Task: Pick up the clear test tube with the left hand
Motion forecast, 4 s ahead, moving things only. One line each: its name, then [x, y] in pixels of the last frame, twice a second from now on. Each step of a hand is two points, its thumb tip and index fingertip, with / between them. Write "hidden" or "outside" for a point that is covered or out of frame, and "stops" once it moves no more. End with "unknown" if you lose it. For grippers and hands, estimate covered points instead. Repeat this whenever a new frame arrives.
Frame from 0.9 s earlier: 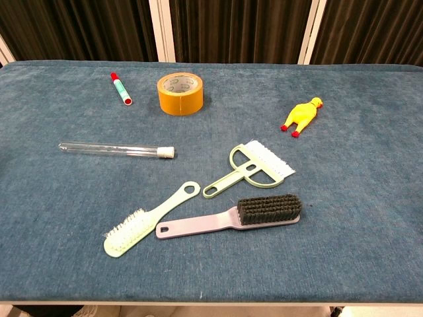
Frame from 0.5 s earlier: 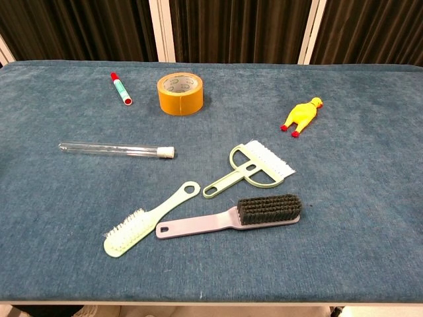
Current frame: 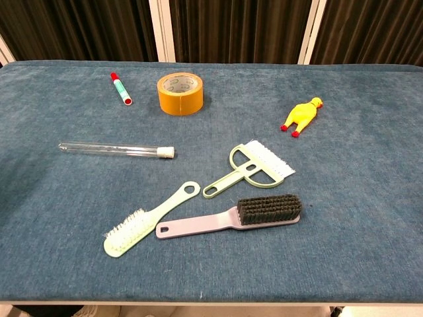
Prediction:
clear test tube with white stopper: [117, 150] [117, 150] [117, 150] [117, 150] [117, 150] [117, 150] [119, 150] [120, 141] [108, 123]
five-fingered robot hand: outside [50, 122]/[78, 84] [87, 134]/[98, 113] [97, 146]/[102, 131] [99, 151]/[102, 140] [102, 155]/[101, 146] [107, 154]/[103, 150] [107, 144]/[101, 140] [94, 124]/[89, 119]

